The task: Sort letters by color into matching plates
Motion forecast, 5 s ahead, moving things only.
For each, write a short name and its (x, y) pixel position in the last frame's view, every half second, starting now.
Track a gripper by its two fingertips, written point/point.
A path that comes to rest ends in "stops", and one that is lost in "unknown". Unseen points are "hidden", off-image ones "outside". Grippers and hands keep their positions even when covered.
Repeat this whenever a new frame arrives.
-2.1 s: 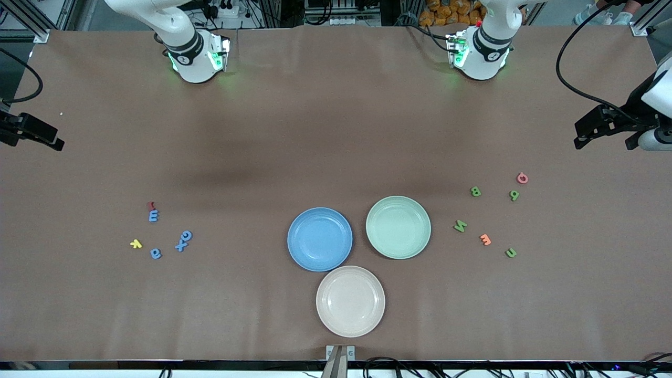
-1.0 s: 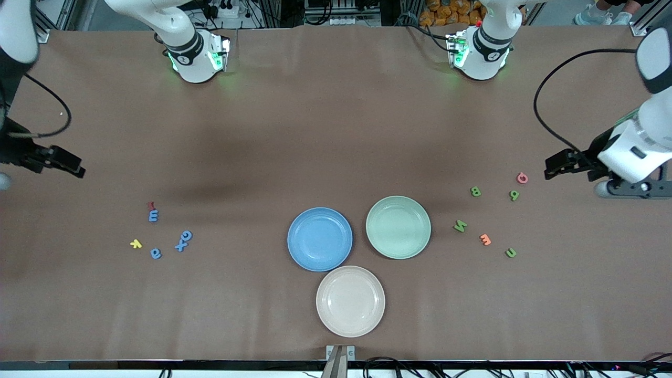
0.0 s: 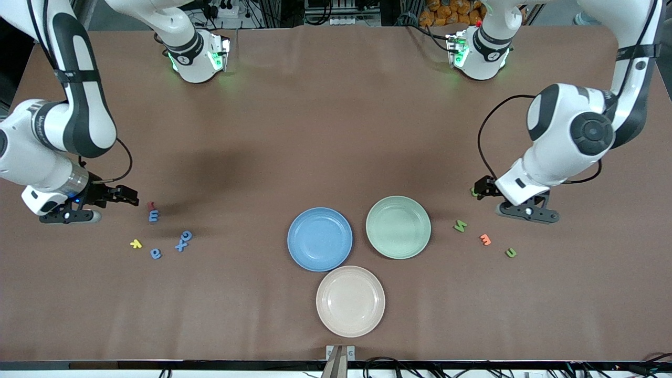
blue letter E: (153, 216) (153, 216) (153, 216) (153, 216) (153, 216) (153, 216) (153, 216) (153, 216) (152, 217) (149, 223) (175, 225)
robot's left gripper: (480, 198)/(512, 203) (467, 203)/(497, 214) (453, 205)/(480, 218) (450, 211)/(476, 227) (447, 217)/(472, 231) (446, 218)/(468, 231) (448, 220)/(468, 231) (453, 224)/(462, 229) (455, 228)/(465, 233) (462, 234)/(473, 239) (444, 231)/(455, 237)
robot's right gripper: (107, 205)/(136, 203) (114, 206)/(143, 201) (132, 215)/(159, 210) (134, 219)/(161, 214) (136, 220)/(162, 215) (140, 220)/(161, 215) (144, 219)/(160, 216) (150, 219)/(158, 217) (149, 219)/(157, 217) (144, 225)/(152, 223) (169, 224)/(177, 223)

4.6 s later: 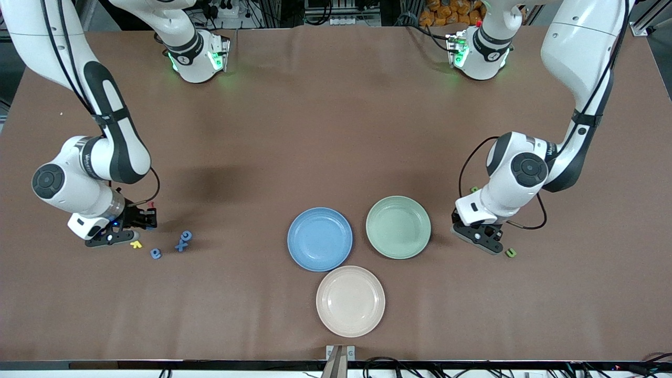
blue letter E: (150, 225) (183, 225) (231, 222) (270, 225) (290, 233) (300, 237) (307, 239) (315, 241) stops
robot's left gripper: (459, 234)/(469, 240) (440, 231)/(450, 236) (412, 223)/(421, 229) (403, 222)/(412, 227) (404, 222)/(414, 228) (412, 228)/(438, 242) (435, 232)/(464, 244) (462, 233)/(491, 248) (473, 222)/(500, 236) (472, 211)/(500, 223) (470, 202)/(498, 209)
robot's right gripper: (147, 226)/(155, 225) (178, 224)/(187, 224) (223, 220)/(231, 221) (265, 220)/(272, 224) (281, 229)/(288, 233) (303, 232)/(310, 236) (295, 227)/(316, 236) (238, 233)/(264, 246) (170, 239)/(193, 259) (142, 240)/(159, 263) (147, 238)/(168, 254)

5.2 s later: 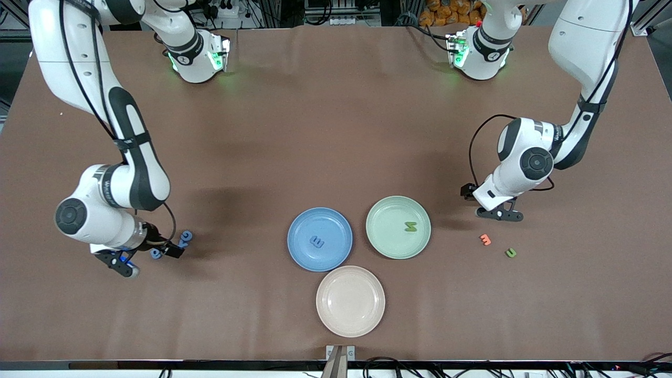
blue letter X: (181, 246) hidden hidden hidden (180, 247) (180, 251) (224, 250) (271, 240) (290, 237) (308, 234) (322, 232)
robot's left gripper: (467, 198)/(494, 201) (466, 193)/(492, 194) (465, 189)/(489, 190) (466, 187)/(487, 188) (470, 188)/(489, 188) (472, 191)/(489, 191) (475, 193)/(483, 193) (475, 194)/(483, 195) (478, 207)/(486, 207) (482, 212)/(491, 213) (465, 212)/(475, 214)
robot's right gripper: (159, 238)/(180, 252) (167, 235)/(189, 247) (170, 238)/(190, 248) (176, 242)/(186, 247) (177, 243)/(184, 246) (176, 248)/(184, 251) (219, 248)/(228, 250) (268, 236)/(277, 237) (303, 230)/(312, 229) (294, 236)/(317, 234) (250, 249)/(277, 244)

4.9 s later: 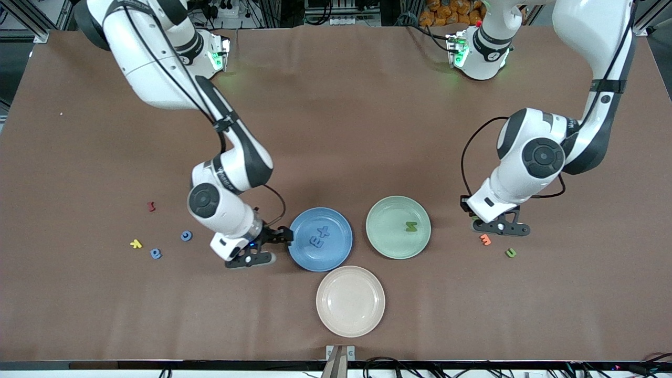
blue letter G: (187, 235) hidden hidden (187, 235) (187, 235) (187, 235) (187, 235) (187, 235) (187, 235) (187, 237) (208, 240)
robot's left gripper: (471, 214)/(480, 214) (425, 206)/(434, 207) (383, 208)/(392, 209) (385, 215)/(403, 217) (418, 217)/(450, 222) (456, 208)/(489, 214) (484, 197)/(517, 204) (500, 194)/(533, 201) (502, 195)/(533, 204) (497, 197)/(528, 205) (493, 196)/(522, 205)
robot's right gripper: (261, 248)/(289, 243) (217, 247)/(244, 238) (187, 237)/(214, 225) (165, 235)/(192, 229) (168, 235)/(195, 233) (173, 232)/(198, 231) (180, 233)/(195, 232) (181, 234)/(193, 234) (182, 235)/(192, 234) (182, 235)/(192, 234) (197, 238)/(207, 238)

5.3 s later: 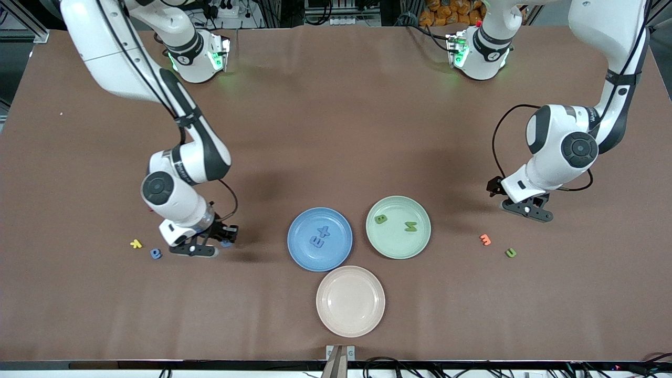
blue letter G: (227, 242) (268, 238) (303, 235) (309, 248) stops
green letter P: hidden hidden hidden hidden hidden hidden hidden (514, 198) (506, 209) (494, 219) (483, 224)
robot's left gripper: (492, 195)/(521, 204) (497, 195)/(526, 205) (501, 194)/(528, 205) (504, 193)/(527, 205) (506, 190)/(526, 202) (505, 191)/(523, 201) (507, 191)/(523, 200) (511, 194)/(519, 199) (514, 206)/(521, 210) (488, 218)/(496, 222) (467, 225)/(475, 229)
robot's right gripper: (223, 239)/(234, 240) (265, 239)/(276, 239) (294, 237)/(305, 236) (298, 236)/(318, 234) (271, 243)/(299, 238) (210, 254)/(240, 249) (159, 259)/(189, 252) (129, 258)/(157, 244) (135, 257)/(161, 242) (139, 258)/(165, 243) (144, 257)/(166, 244)

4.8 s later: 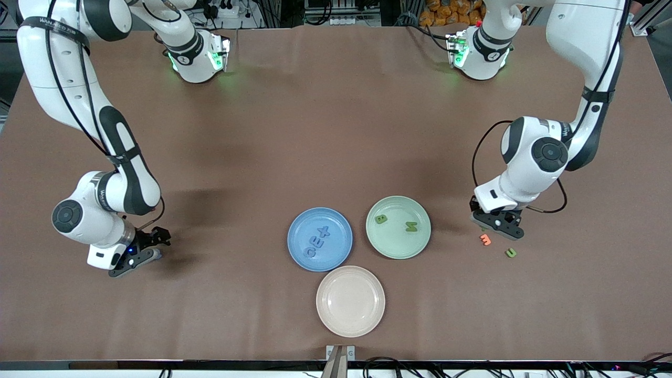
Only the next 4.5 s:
blue letter C: (155, 253) (156, 253) (158, 252) (174, 250) (211, 242) (260, 230) (291, 226) (303, 231) (309, 233) (309, 233)
green letter P: (483, 224) hidden hidden (388, 225) stops
robot's left gripper: (478, 222)/(487, 226) (437, 224)/(446, 228) (396, 218)/(404, 221) (395, 222)/(418, 232) (447, 234)/(473, 252) (481, 231)/(502, 256) (495, 228)/(513, 254) (499, 228)/(518, 252) (499, 230)/(516, 254) (503, 233)/(519, 258)
robot's right gripper: (141, 258)/(167, 243) (149, 256)/(161, 249) (151, 255)/(158, 250) (162, 251)/(170, 249) (210, 243)/(217, 243) (261, 228)/(268, 229) (291, 221)/(299, 222) (298, 232)/(313, 233) (264, 244)/(293, 242) (191, 261)/(221, 256)

